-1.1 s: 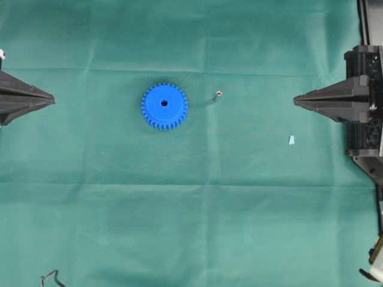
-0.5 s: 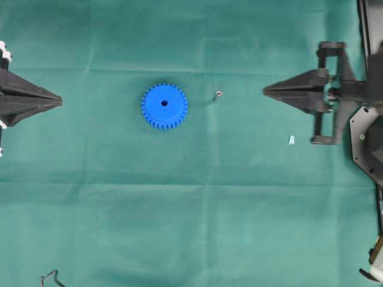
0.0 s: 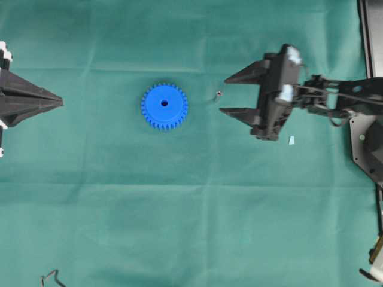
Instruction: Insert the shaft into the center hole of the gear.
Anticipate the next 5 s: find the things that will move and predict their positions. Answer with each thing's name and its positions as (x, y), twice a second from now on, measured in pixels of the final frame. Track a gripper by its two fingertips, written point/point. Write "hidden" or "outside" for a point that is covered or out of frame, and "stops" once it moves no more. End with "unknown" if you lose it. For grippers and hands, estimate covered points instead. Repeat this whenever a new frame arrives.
small metal shaft: (218, 96) (218, 95) (218, 95) (213, 94) (198, 91) (183, 91) (167, 94) (165, 95) stops
robot's right gripper: (218, 109)/(226, 79) (210, 103)/(221, 78) (214, 94)/(216, 89) (214, 95)/(216, 89) (211, 90)/(213, 84) (170, 93)/(172, 87) (163, 96)/(165, 90) (161, 98)/(163, 92) (160, 97)/(162, 91) (159, 101)/(161, 95) (158, 97)/(160, 90)

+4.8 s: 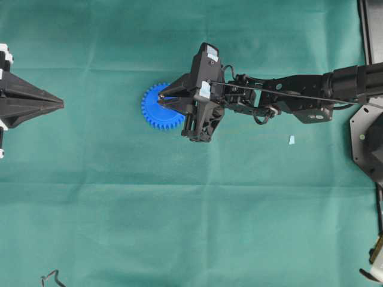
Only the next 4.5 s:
robot's right gripper: (158, 101)/(160, 95) (160, 95)/(162, 89) (158, 99)/(160, 93) (158, 103)/(160, 98) (156, 106)/(159, 96) (155, 105)/(165, 74) (188, 96)/(196, 62) (235, 95)/(241, 60) (242, 97)/(248, 62) unknown

